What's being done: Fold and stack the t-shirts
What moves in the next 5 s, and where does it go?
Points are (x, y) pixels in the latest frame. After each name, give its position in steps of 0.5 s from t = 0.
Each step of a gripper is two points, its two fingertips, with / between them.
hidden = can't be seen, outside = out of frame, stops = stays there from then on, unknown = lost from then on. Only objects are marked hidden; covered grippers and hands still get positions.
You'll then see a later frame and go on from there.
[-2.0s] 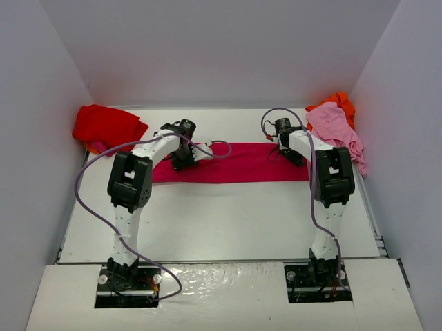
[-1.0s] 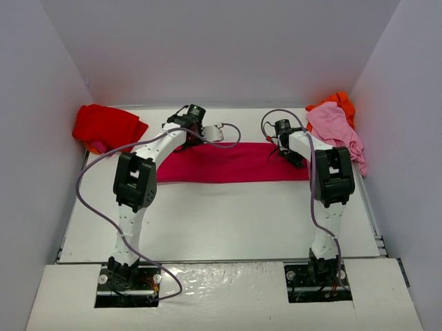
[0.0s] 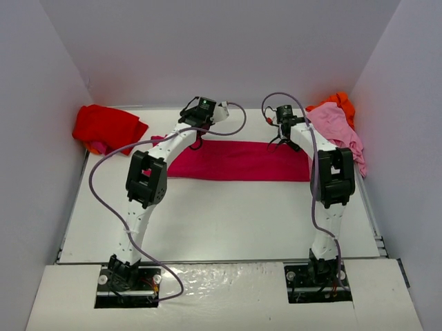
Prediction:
crimson t-shirt: (229, 160) (229, 160) (228, 160) (227, 162) (229, 162) (232, 162) (232, 162) (232, 163) (229, 169) (220, 175) (204, 182)
left gripper: (195, 137)/(203, 137) (175, 156)/(184, 155) (164, 173)/(173, 174) (161, 161)/(170, 164) (174, 141)/(182, 141) (178, 134)/(186, 133) (185, 139)/(192, 139) (234, 170)/(240, 172) (236, 185)/(242, 186) (224, 195)/(230, 197) (195, 197)/(201, 199)
right gripper: (294, 150)/(300, 148) (288, 138)/(294, 137) (284, 151)/(291, 149) (277, 169)/(288, 168) (256, 189)/(273, 189) (252, 182)/(274, 185) (279, 165)/(297, 171) (317, 151)/(327, 153) (315, 156)/(325, 157) (314, 158)/(324, 160) (314, 160)/(324, 161)

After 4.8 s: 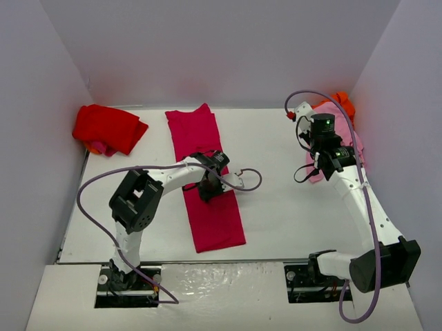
crimson t-shirt: (206, 180) (200, 185) (198, 187) (197, 186) (196, 184) (195, 181) stops
left gripper: (202, 199)/(208, 201) (181, 193)/(188, 195) (176, 182)/(181, 184) (177, 168)/(182, 169) (177, 159)/(182, 160) (180, 152)/(198, 139) (172, 191)/(195, 183) (172, 225)/(198, 221) (176, 250)/(204, 250) (186, 249)/(214, 251) (189, 249)/(218, 250)
right gripper: (314, 159)/(324, 160) (315, 163)/(325, 164) (315, 164)/(325, 165) (315, 165)/(325, 166) (312, 165)/(322, 166) (307, 163)/(318, 164) (303, 154)/(314, 155) (308, 148)/(317, 150) (312, 145)/(320, 147) (312, 146)/(320, 148) (311, 149)/(320, 151)

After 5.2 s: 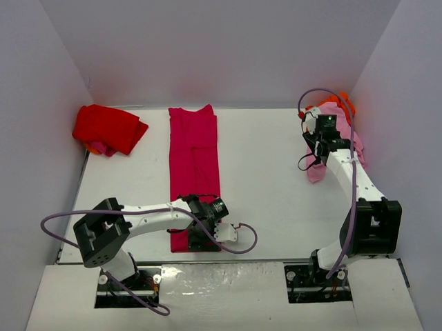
crimson t-shirt: (195, 181) (195, 181) (195, 181) (196, 183) (196, 184) (195, 185) (195, 185) (195, 179) (195, 166) (195, 156) (195, 154)
left gripper: (190, 249)/(220, 250) (190, 249)/(220, 249) (192, 252)/(220, 253) (198, 248)/(213, 250) (198, 248)/(208, 248) (195, 244)/(203, 244) (194, 237)/(202, 238) (194, 218)/(202, 219) (194, 172)/(202, 173) (196, 149)/(203, 150) (181, 147)/(200, 143)
right gripper: (311, 150)/(319, 152) (311, 150)/(319, 152) (311, 151)/(319, 153) (310, 152)/(318, 154) (269, 147)/(280, 150) (251, 176)/(258, 172) (251, 181)/(258, 176) (253, 180)/(260, 175) (258, 178)/(265, 173) (267, 178)/(273, 173) (265, 176)/(271, 171)

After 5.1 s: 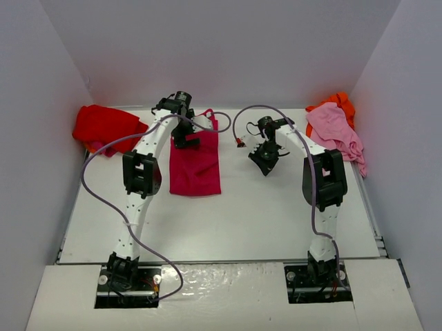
crimson t-shirt: (195, 154) (195, 154) (195, 154) (195, 154) (194, 153) (189, 150) (184, 148) stops
left gripper: (177, 147)/(199, 142) (178, 140)/(202, 134) (180, 149)/(201, 140) (184, 155)/(203, 146) (183, 150)/(188, 150) (175, 144)/(181, 144) (168, 138)/(174, 137) (169, 134)/(180, 131) (174, 131)/(195, 124) (195, 149)/(217, 146) (192, 150)/(211, 147)
right gripper: (264, 176)/(270, 170) (263, 173)/(269, 168) (261, 168)/(268, 164) (275, 160)/(281, 156) (278, 159)/(284, 155) (278, 160)/(284, 156) (277, 161)/(283, 156) (277, 161)/(283, 156) (277, 160)/(283, 155) (295, 154)/(300, 150) (295, 153)/(300, 150)

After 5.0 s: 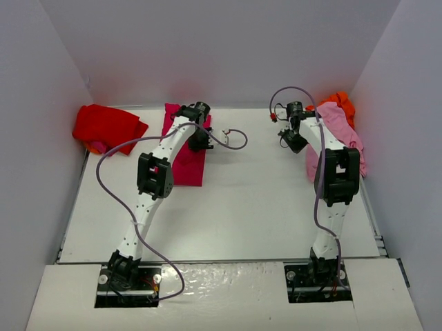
left gripper: (192, 150)/(211, 147) (191, 146)/(200, 146) (191, 145)/(206, 142) (180, 148)/(199, 139) (162, 157)/(175, 139) (164, 165)/(175, 144) (165, 169)/(173, 149) (166, 174)/(173, 154) (160, 166)/(167, 153) (148, 136)/(155, 130) (159, 136)/(164, 133)
right gripper: (295, 153)/(300, 150) (295, 155)/(300, 151) (293, 157)/(299, 153) (265, 158)/(271, 154) (218, 159)/(226, 157) (207, 160)/(215, 158) (207, 164)/(214, 161) (208, 170)/(215, 165) (208, 162)/(215, 159) (226, 140)/(233, 136) (203, 146)/(215, 144)

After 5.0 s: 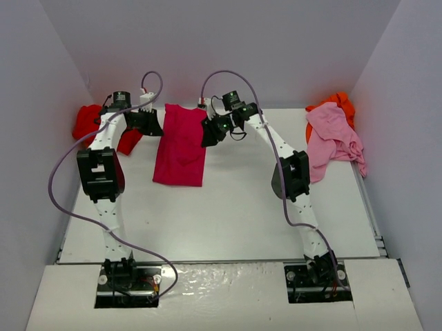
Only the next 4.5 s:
left gripper: (158, 136)/(164, 133) (166, 137)/(171, 135) (176, 147)/(181, 145) (176, 147)/(181, 144) (176, 148)/(183, 141) (176, 150)/(189, 134) (172, 144)/(189, 131) (172, 147)/(188, 135) (170, 142)/(176, 139) (168, 137)/(175, 136)
right gripper: (202, 146)/(214, 144) (209, 143)/(220, 140) (209, 144)/(221, 141) (210, 148)/(221, 145) (210, 156)/(222, 152) (218, 160)/(230, 156) (220, 160)/(231, 155) stops

